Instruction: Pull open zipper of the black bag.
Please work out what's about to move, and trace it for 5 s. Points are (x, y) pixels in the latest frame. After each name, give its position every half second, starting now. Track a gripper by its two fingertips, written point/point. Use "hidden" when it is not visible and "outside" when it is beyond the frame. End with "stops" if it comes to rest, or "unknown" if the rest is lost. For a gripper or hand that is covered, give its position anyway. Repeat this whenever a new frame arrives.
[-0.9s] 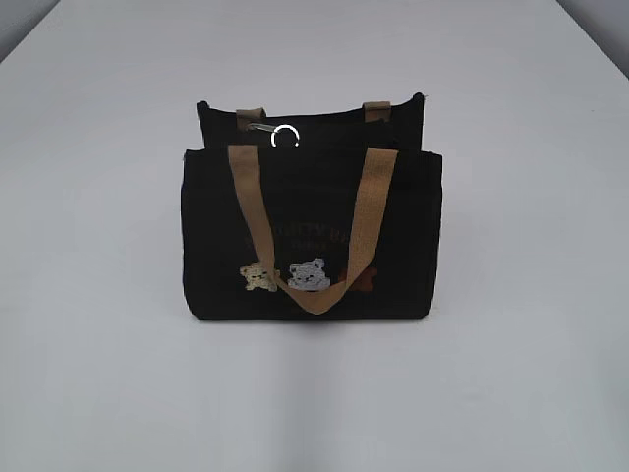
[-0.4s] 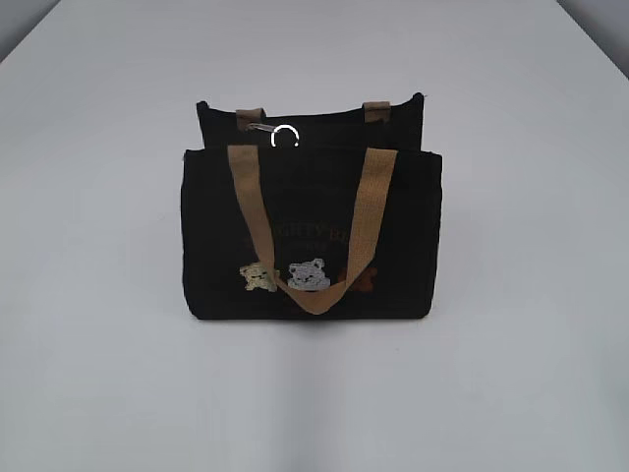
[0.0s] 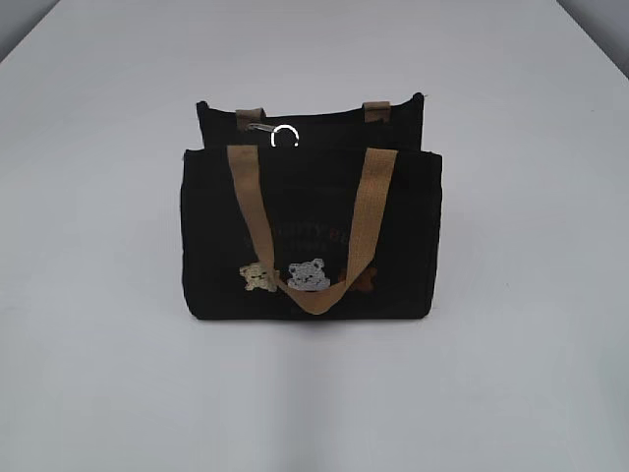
metal zipper pull with ring: (274, 134) (274, 134) (274, 134) (274, 134) (274, 134) (274, 133) (274, 133) (274, 132) (336, 127) (398, 125) (389, 134)
left gripper: outside outside (116, 180)/(97, 165) (176, 225)/(155, 192) (213, 227)/(192, 192) (228, 216)/(206, 191) (236, 210)/(213, 191) (236, 210)/(213, 191) (238, 211)/(215, 191) (222, 207)/(204, 188) (184, 219)/(175, 207)
right gripper: outside outside outside outside outside outside (326, 103)/(338, 71) (283, 130)/(287, 107) (348, 125)/(347, 116) (433, 128)/(428, 116) (491, 172)/(482, 156)

